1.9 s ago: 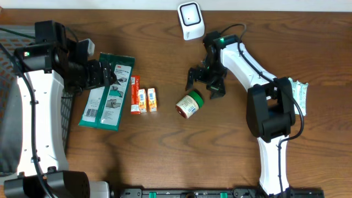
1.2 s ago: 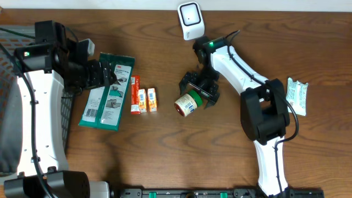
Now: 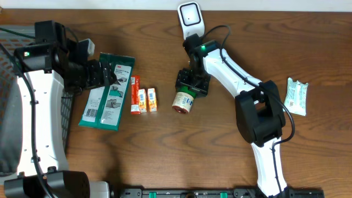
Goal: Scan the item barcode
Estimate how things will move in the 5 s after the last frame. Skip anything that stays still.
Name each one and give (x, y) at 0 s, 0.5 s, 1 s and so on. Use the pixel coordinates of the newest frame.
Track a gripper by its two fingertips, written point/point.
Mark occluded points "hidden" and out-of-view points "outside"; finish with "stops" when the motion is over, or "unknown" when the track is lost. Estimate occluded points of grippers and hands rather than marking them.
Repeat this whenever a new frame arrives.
robot's right gripper: (177, 90)/(193, 97) (178, 91)/(192, 95) (179, 90)/(192, 92) (180, 79)/(196, 78) (177, 88)/(192, 85) (179, 91)/(194, 88) (172, 93)/(198, 88) (176, 80)/(203, 78) (176, 90)/(199, 87) (181, 98)/(199, 95) (181, 102)/(198, 97)

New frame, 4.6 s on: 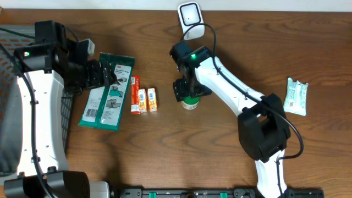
jar with green lid: (190, 97) (190, 97) (190, 97) (190, 97) (190, 97) (190, 97) (193, 100) hidden (203, 70) (205, 65) (202, 59)
robot's right gripper: (180, 99)/(199, 95) (182, 102)/(199, 98) (181, 102)/(198, 98) (181, 102)/(198, 98) (181, 103)/(199, 99) (182, 103)/(198, 99) (186, 107)/(200, 104) (187, 90)/(202, 86) (194, 77)/(211, 72) (198, 70)/(216, 65) (195, 67)/(213, 60)

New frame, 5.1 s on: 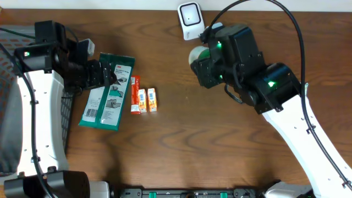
jar with green lid: (202, 58) (195, 10) (186, 1) hidden (199, 8) (209, 4) (229, 12) (248, 53) (272, 86) (292, 98) (291, 92)
pale green wipes packet: (295, 97) (295, 97) (295, 97) (295, 97) (295, 97) (295, 97) hidden (295, 97) (297, 97) (306, 96) (309, 95)
robot's right gripper: (194, 63)/(212, 57) (186, 18)/(206, 10) outside (192, 6)/(206, 4) (192, 11)/(206, 8) (208, 4)/(217, 0) (221, 7)/(227, 13) (239, 61)/(252, 65) (267, 88)/(283, 90) (283, 97)/(298, 102) (284, 90)/(299, 96)

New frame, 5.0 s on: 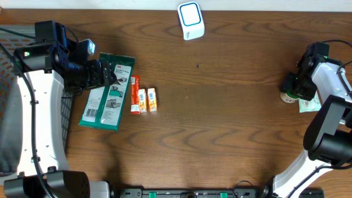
robot's right gripper: (284, 90)/(299, 96) (282, 90)/(307, 100) (272, 62)/(294, 74) (227, 67)/(249, 72) (169, 99)/(188, 90) (148, 118)/(166, 102) (147, 106)/(169, 95) (155, 101)/(163, 97) (148, 103)/(167, 94) (154, 98)/(160, 95) (154, 96)/(164, 92)

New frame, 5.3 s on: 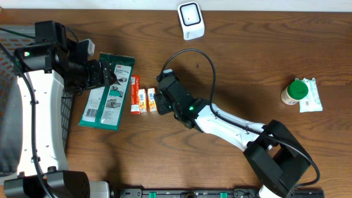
small orange and white pack: (152, 100) (152, 100) (152, 100) (152, 100) (153, 100) (153, 100) (154, 101) (173, 100) hidden hidden hidden
robot's right gripper: (154, 97)/(165, 93) (153, 101)/(164, 97) (150, 103)/(161, 99) (149, 103)/(159, 99) (149, 103)/(159, 100) (149, 103)/(158, 99) (153, 102)/(154, 101) (173, 98)/(174, 97) (192, 104)/(193, 104) (193, 106)/(194, 106) (193, 107)/(194, 107)

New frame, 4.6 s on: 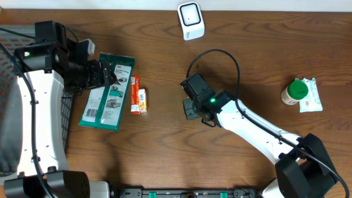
small orange and white pack: hidden hidden (194, 108) (194, 108) hidden (196, 109) hidden hidden hidden (207, 105) (208, 105)
robot's right gripper: (193, 106)/(194, 106) (193, 108)/(194, 107) (192, 110)/(193, 110) (184, 111)/(199, 108) (183, 111)/(203, 107) (186, 97)/(190, 96) (191, 108)/(193, 107) (195, 105)/(201, 103) (200, 107)/(206, 105) (201, 110)/(207, 108) (201, 112)/(210, 109)

